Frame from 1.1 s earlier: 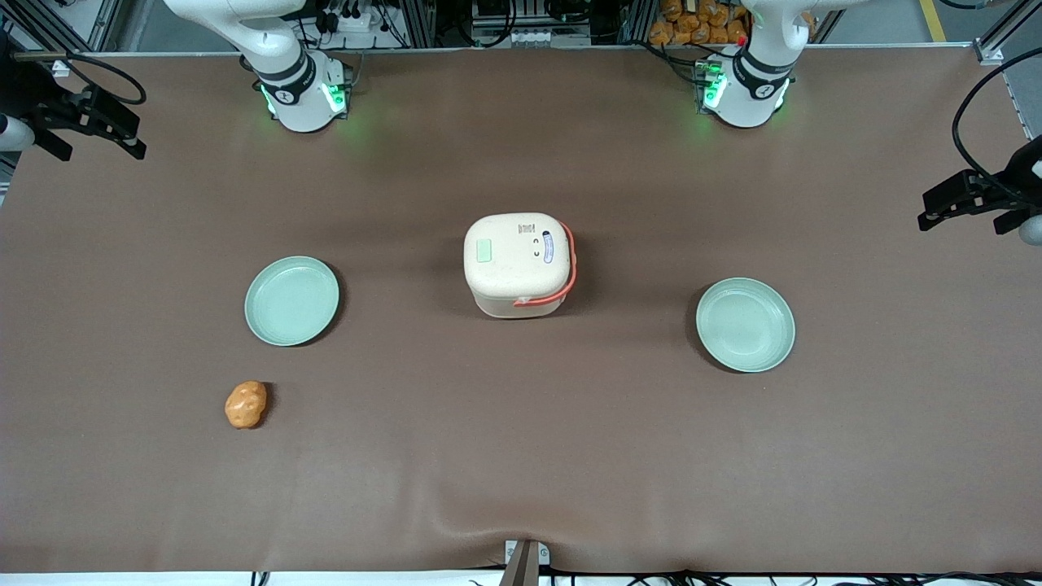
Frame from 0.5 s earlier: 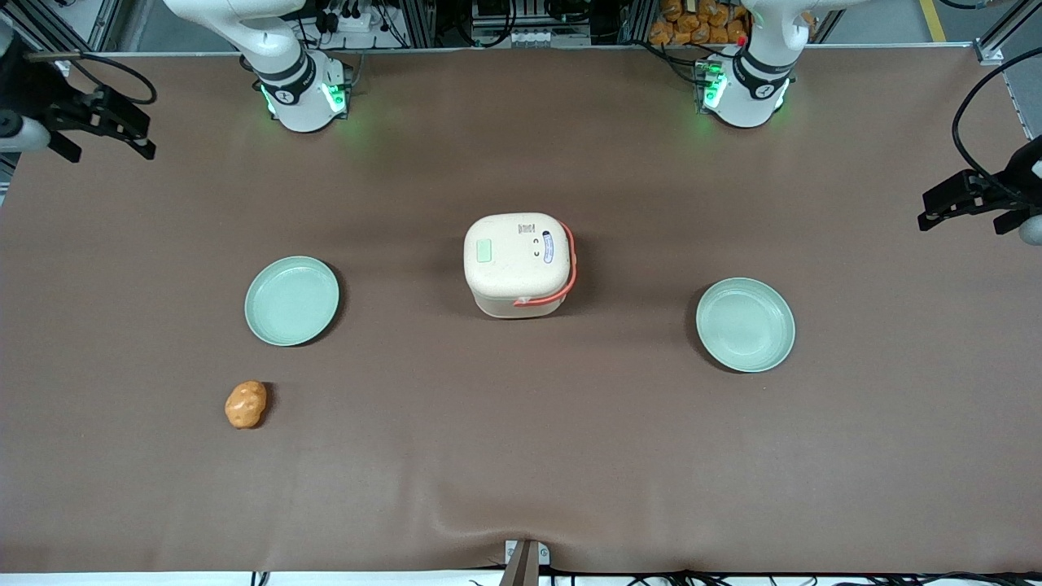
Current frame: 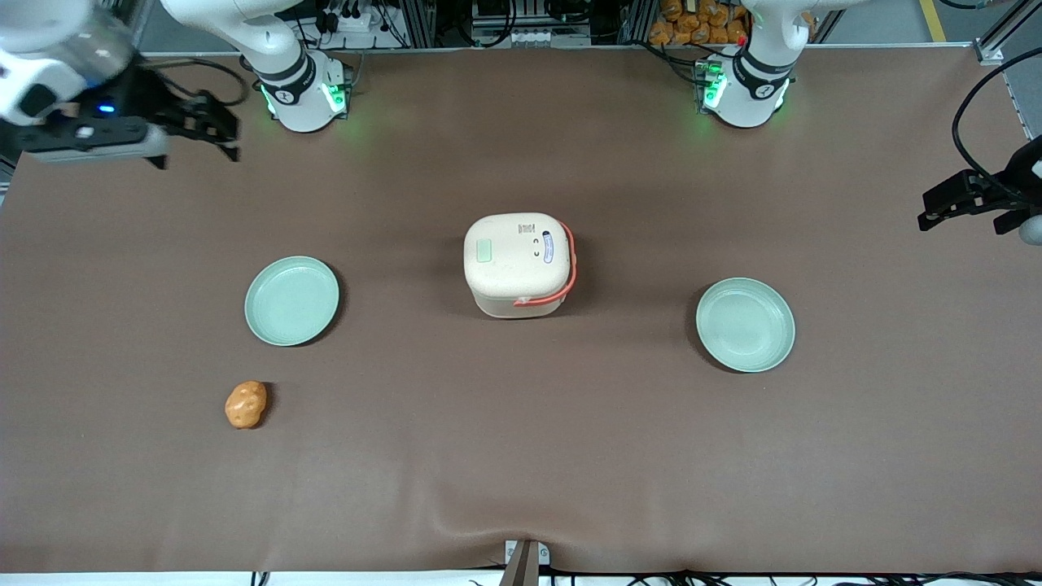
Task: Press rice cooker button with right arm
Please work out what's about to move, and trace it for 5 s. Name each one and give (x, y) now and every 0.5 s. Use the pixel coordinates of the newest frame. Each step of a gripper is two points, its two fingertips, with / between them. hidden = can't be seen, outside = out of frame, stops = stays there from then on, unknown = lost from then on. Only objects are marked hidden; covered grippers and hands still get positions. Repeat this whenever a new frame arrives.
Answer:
white rice cooker lid: (518, 256) (518, 256) (518, 256) (518, 256) (518, 256) (518, 256) (518, 256) (518, 256) (522, 251) (546, 229) (562, 228)
gripper: (169, 164)/(236, 157) (310, 190)/(339, 189) (405, 219)/(406, 219) (445, 230)/(446, 230) (466, 247)/(466, 247) (477, 258)/(477, 258) (483, 250)/(484, 250) (485, 252)/(485, 252) (484, 252)/(485, 252) (423, 210)/(459, 213) (290, 189)/(353, 205)

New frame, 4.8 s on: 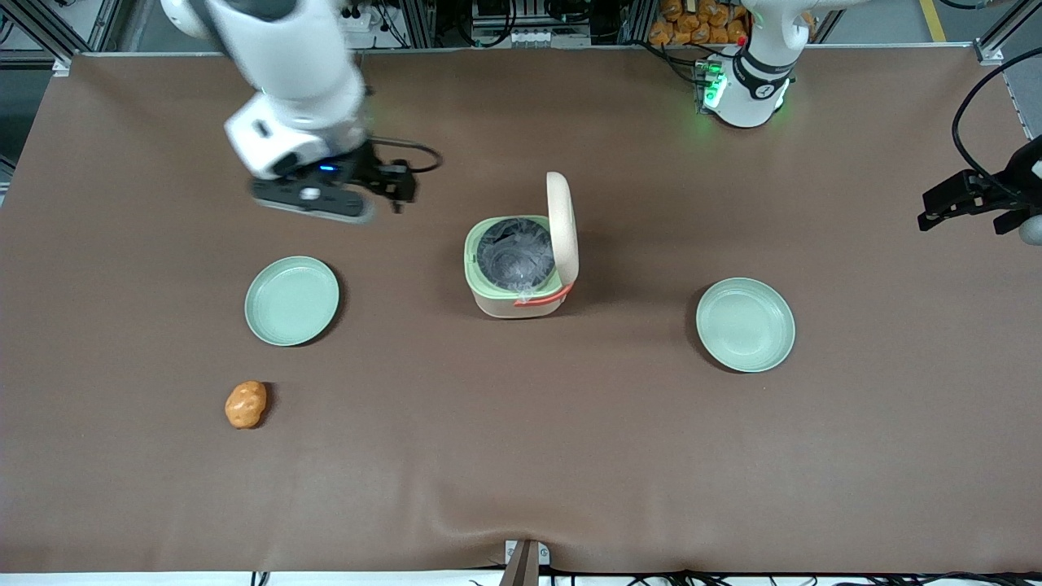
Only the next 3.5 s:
gripper: (334, 196)/(395, 207) (244, 186)/(310, 199) (176, 194)/(245, 203) (133, 205)/(203, 209) (103, 206)/(173, 207) (103, 199)/(172, 200) (97, 183)/(168, 183) (101, 185)/(170, 185)

